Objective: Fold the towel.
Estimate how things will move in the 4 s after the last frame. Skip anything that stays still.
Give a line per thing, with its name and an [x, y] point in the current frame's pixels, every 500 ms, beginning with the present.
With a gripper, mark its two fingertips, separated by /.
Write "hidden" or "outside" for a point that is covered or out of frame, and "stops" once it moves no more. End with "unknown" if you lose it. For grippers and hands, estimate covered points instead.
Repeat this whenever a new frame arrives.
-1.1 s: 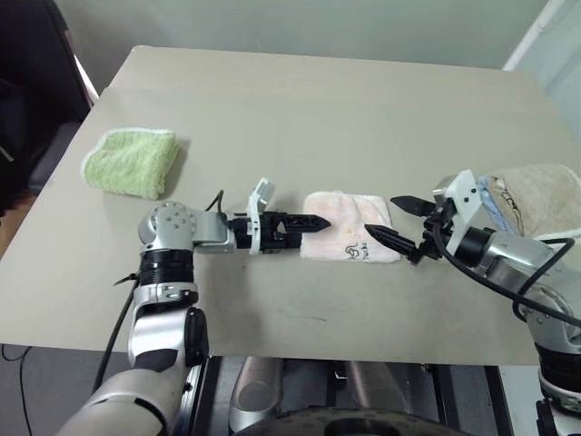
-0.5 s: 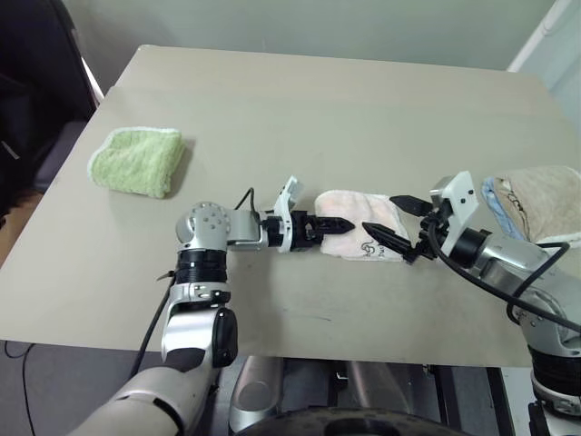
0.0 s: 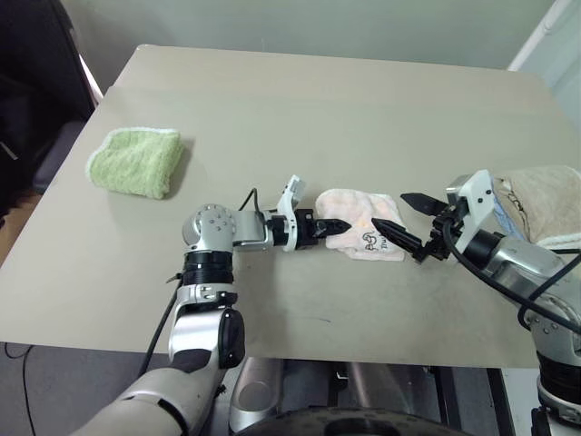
pale pink towel with black logo: [360, 224] [323, 157] [197, 118] [72, 79] [91, 103] [93, 142] [95, 145] [103, 143] [91, 148]
left gripper: [351, 226]/[348, 230] [315, 145]/[312, 150] [186, 101]/[186, 107] [57, 57]/[59, 64] [84, 92]/[84, 98] [93, 146]/[92, 153] [106, 141]/[103, 166] [148, 179]/[135, 184] [273, 216]/[256, 180]
right gripper: [371, 219]/[400, 195] [370, 213]/[399, 191] [361, 208]/[388, 185] [352, 203]/[376, 179] [355, 212]/[379, 186] [365, 214]/[389, 189] [368, 210]/[393, 183] [370, 210]/[397, 182] [371, 223]/[397, 191]

